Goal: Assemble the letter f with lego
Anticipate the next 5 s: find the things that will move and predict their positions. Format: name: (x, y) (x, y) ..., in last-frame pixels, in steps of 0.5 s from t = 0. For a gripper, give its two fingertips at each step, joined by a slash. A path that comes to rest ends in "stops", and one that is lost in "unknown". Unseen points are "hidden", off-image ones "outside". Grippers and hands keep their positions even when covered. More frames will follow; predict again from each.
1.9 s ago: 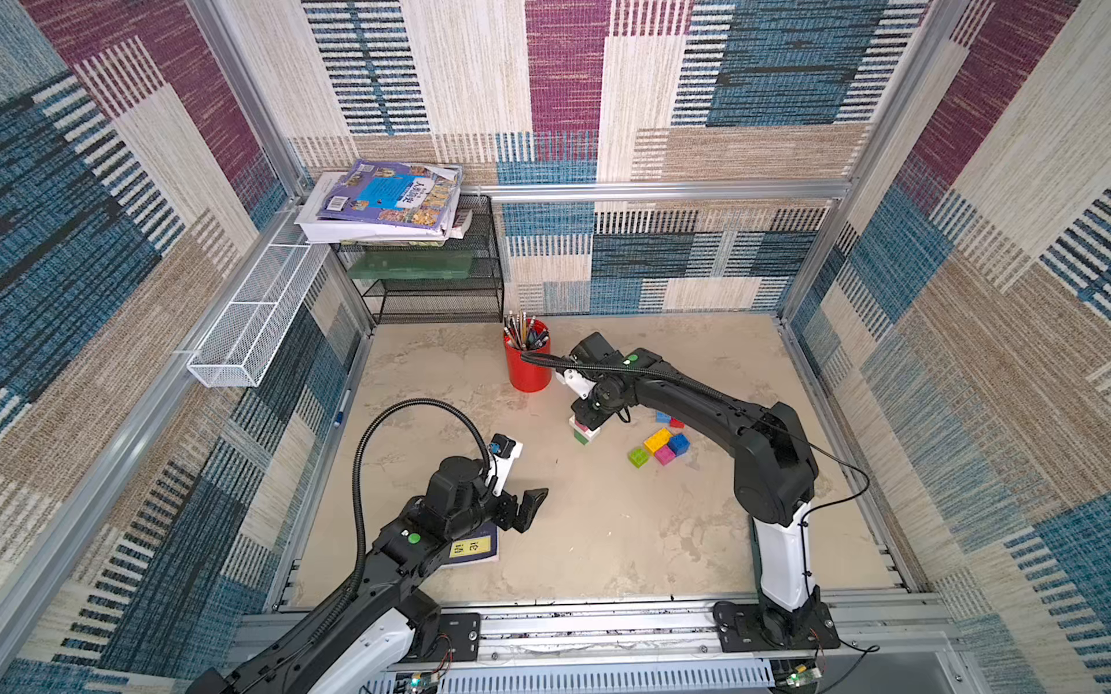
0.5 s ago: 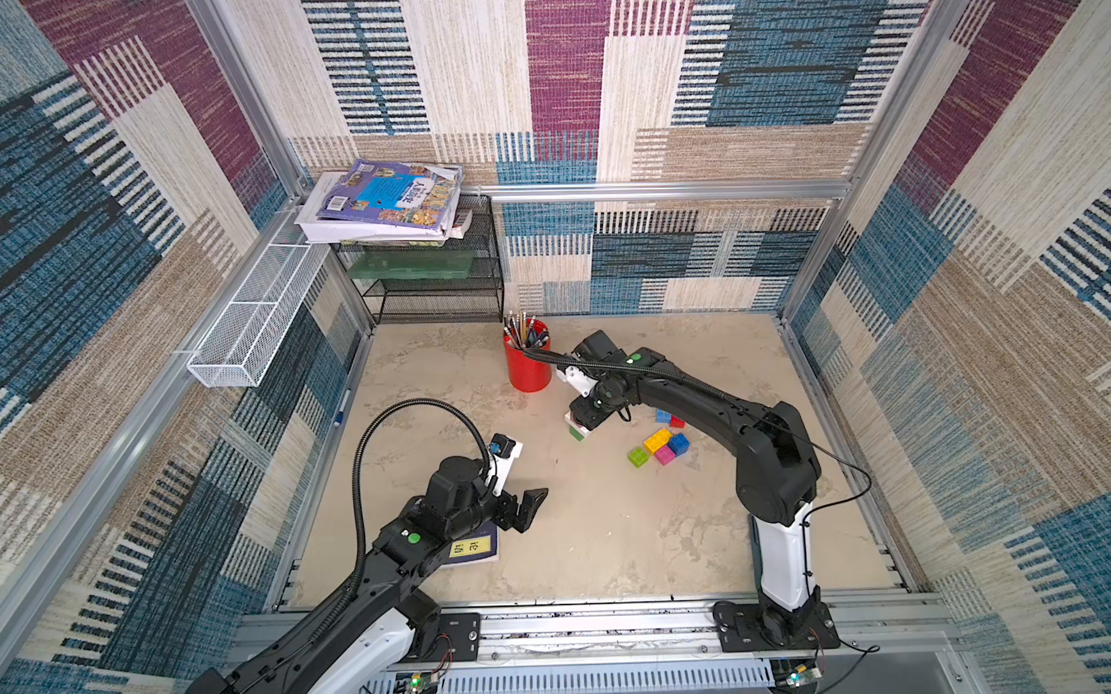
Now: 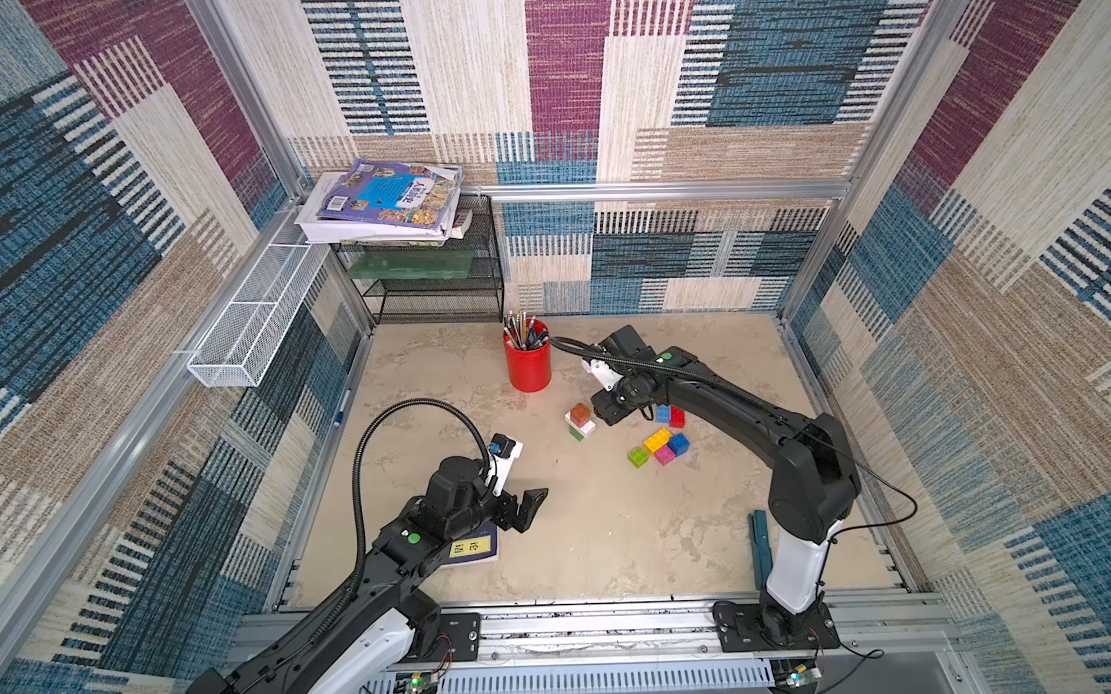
light blue lego brick: (663, 411) (663, 411) (663, 411) (659, 412) (656, 413) (655, 413) (655, 413) (652, 412) (630, 408) (608, 405) (590, 406)
robot's right gripper: (597, 413)/(615, 400) (653, 407)/(675, 401) (651, 399)/(672, 395) (650, 403)/(669, 399) (642, 405)/(660, 400) (643, 403)/(660, 398) (644, 406)/(660, 401) (644, 406)/(659, 402) (640, 395)/(653, 391) (605, 381)/(618, 375) (576, 399)/(588, 391)

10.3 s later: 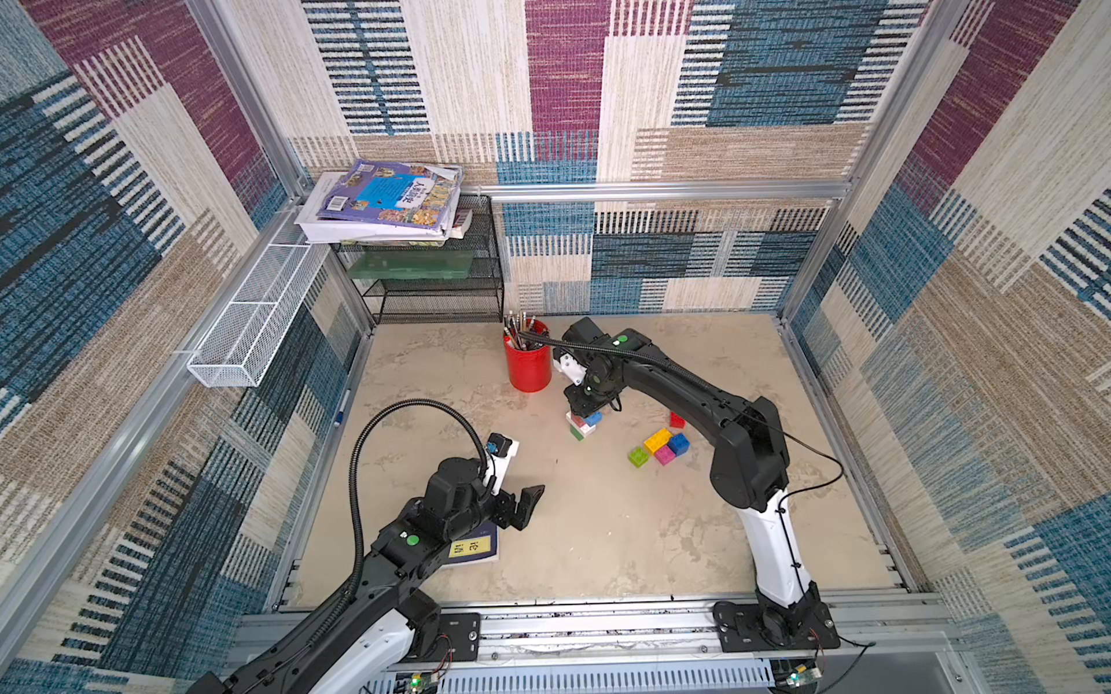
light blue lego brick: (588, 413) (588, 415) (591, 413) (593, 412) (599, 417) (620, 446) (628, 454) (628, 455) (628, 456) stops
robot's right gripper: (576, 416)/(588, 408) (577, 414)/(589, 406) (579, 412)/(591, 404) (577, 410)/(588, 401) (581, 408)/(594, 399) (580, 407)/(593, 397) (587, 406)/(602, 396) (619, 436)/(633, 428) (625, 449)/(635, 444) stops

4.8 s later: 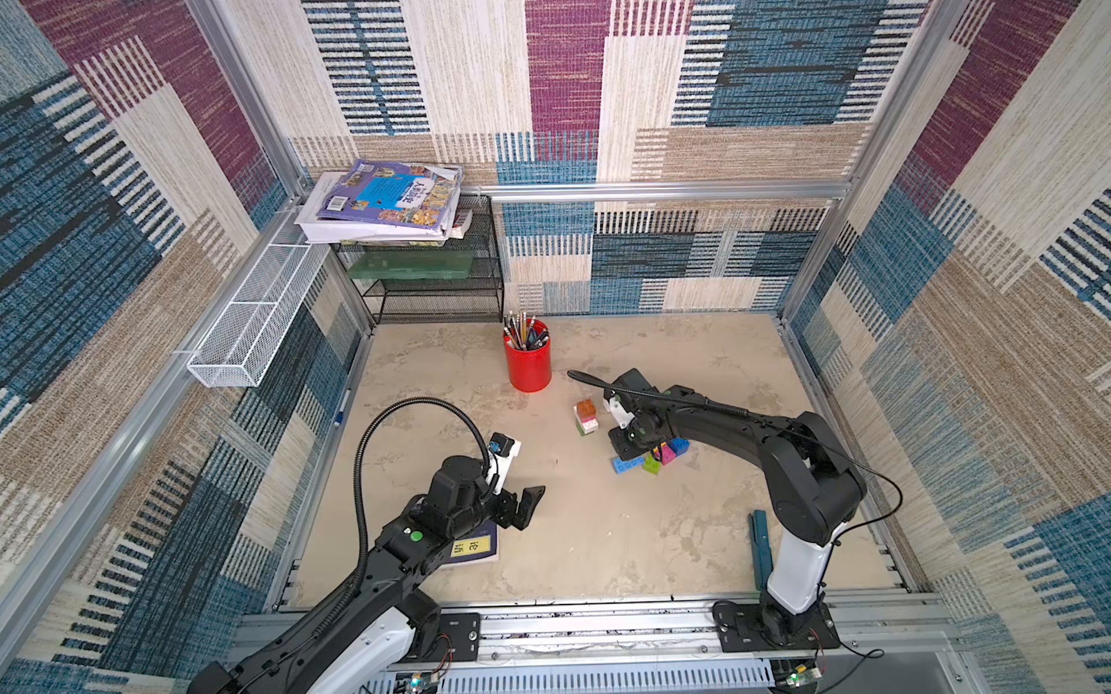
robot's right gripper: (619, 450)/(627, 446) (617, 440)/(629, 435) (621, 485)/(629, 480) (619, 492)/(627, 488) (611, 452)/(621, 447) (590, 420)/(611, 410) (577, 411)/(597, 400) (573, 407)/(592, 396) (574, 407)/(587, 398) (570, 411)/(582, 403) (570, 426)/(584, 420)

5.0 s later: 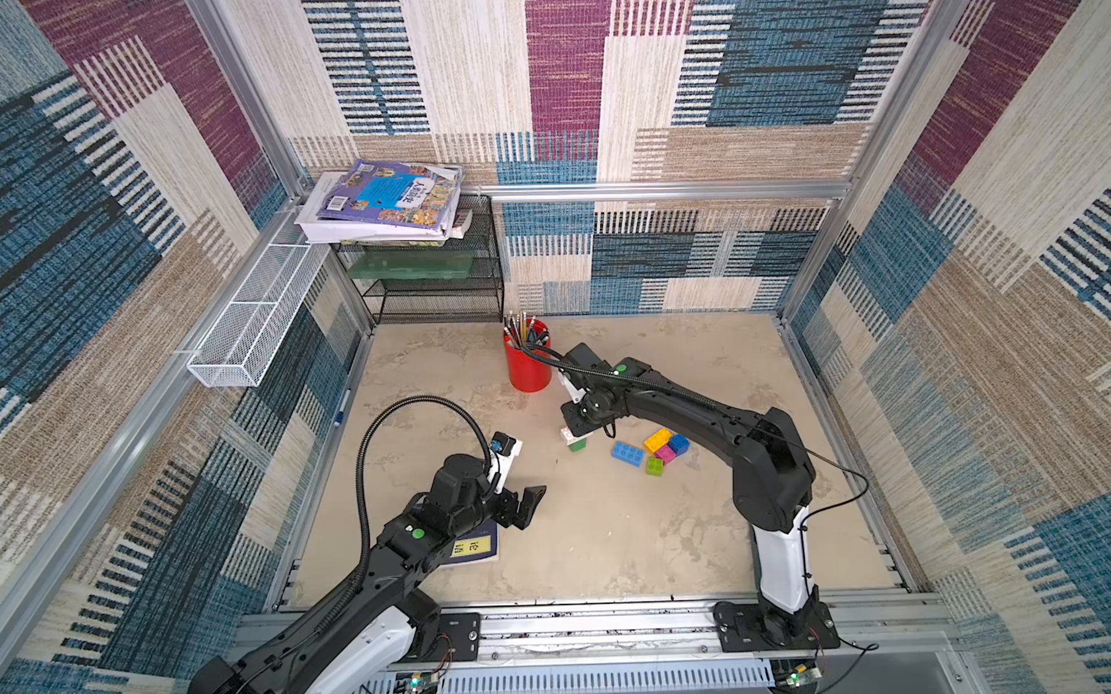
robot's right gripper: (570, 426)/(584, 420) (574, 437)/(589, 434) (572, 435)/(587, 433) (564, 433)/(586, 429) (574, 434)/(603, 425) (591, 443)/(618, 423) (578, 439)/(596, 414) (573, 439)/(585, 416) (573, 444)/(583, 424) stops

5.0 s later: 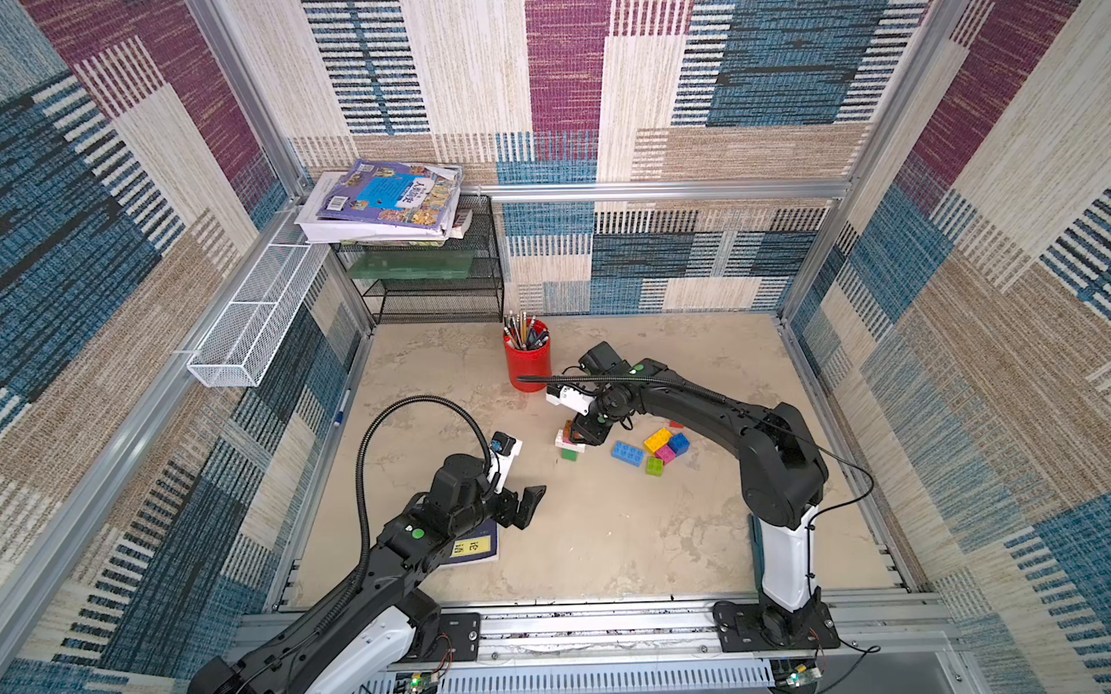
robot's right gripper: (571, 440)/(578, 428) (578, 440)/(584, 428) (588, 449)/(595, 436) (585, 450)/(595, 432) (612, 438)/(628, 419) (616, 447)/(632, 431) (615, 453)/(630, 438) stops

